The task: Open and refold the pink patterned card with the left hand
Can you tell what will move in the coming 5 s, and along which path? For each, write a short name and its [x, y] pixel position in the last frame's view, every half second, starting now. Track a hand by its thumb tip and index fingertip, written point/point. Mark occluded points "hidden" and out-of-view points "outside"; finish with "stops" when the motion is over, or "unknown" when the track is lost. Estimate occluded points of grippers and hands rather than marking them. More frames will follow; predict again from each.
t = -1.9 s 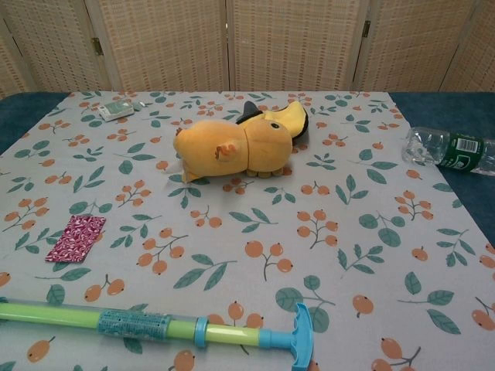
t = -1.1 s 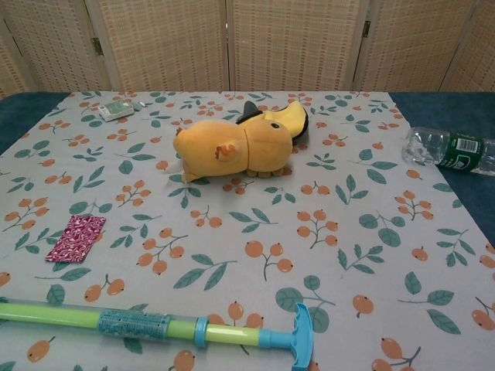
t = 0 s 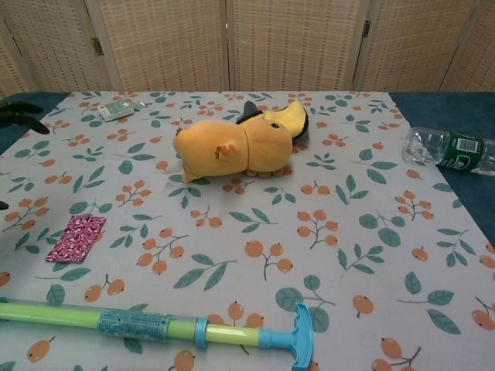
pink patterned card: [76, 239] [76, 239] [76, 239] [76, 239] [75, 238] [71, 237] [70, 237] [64, 236] [33, 235] [26, 234] [26, 234]
left robot hand: [7, 206]/[48, 132] [45, 218]/[80, 150] [73, 226]/[104, 156] [86, 229]/[115, 159] [89, 230]/[114, 167] [62, 232]/[91, 163] [81, 231]/[110, 158] [87, 241]/[115, 170] [54, 240]/[83, 171] [51, 233]/[80, 162] [65, 248]/[101, 173]

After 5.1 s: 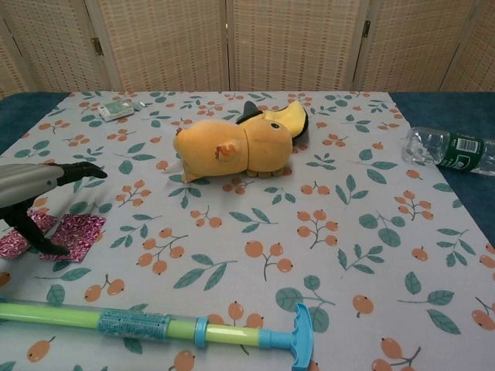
pink patterned card: [71, 237] [71, 237] [70, 237] [72, 229] [80, 211] [87, 207] [89, 204] [95, 197] stops
left robot hand: [68, 252]/[106, 176] [64, 256]/[101, 182] [62, 260]/[98, 185] [63, 254]/[96, 182] [67, 235]/[96, 167] [75, 222]/[101, 156] [77, 223]/[103, 159] [88, 214]/[111, 151] [82, 215]/[108, 156] [66, 235]/[100, 179] [61, 261]/[96, 207]

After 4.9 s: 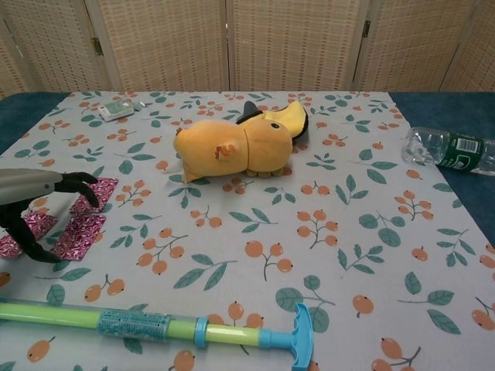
pink patterned card: [77, 237] [77, 237] [79, 236] [75, 229] [53, 220] [28, 225] [22, 229] [22, 230] [24, 232] stops
left robot hand: [60, 260]/[97, 206] [62, 263]/[94, 213] [66, 262]/[96, 213] [61, 252]/[91, 207] [36, 239]/[71, 196] [9, 246]/[46, 203] [0, 251]/[40, 207] [0, 253]/[44, 207] [2, 254]/[50, 203] [23, 233]/[63, 183] [58, 212]/[85, 167]

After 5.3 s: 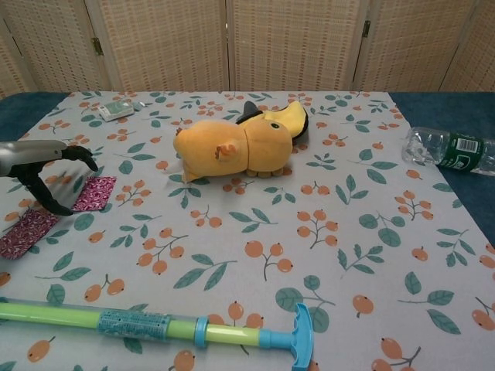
pink patterned card: [94, 194] [95, 194] [95, 194] [96, 194] [90, 195] [58, 207] [30, 222] [22, 227] [23, 230] [26, 233] [26, 233]
left robot hand: [72, 213]/[96, 170] [81, 214]/[102, 172] [87, 215]/[107, 175] [88, 214]/[107, 177] [77, 213]/[100, 178] [38, 227]/[74, 185] [8, 243]/[48, 200] [0, 249]/[40, 207] [0, 252]/[44, 205] [0, 246]/[48, 192] outside

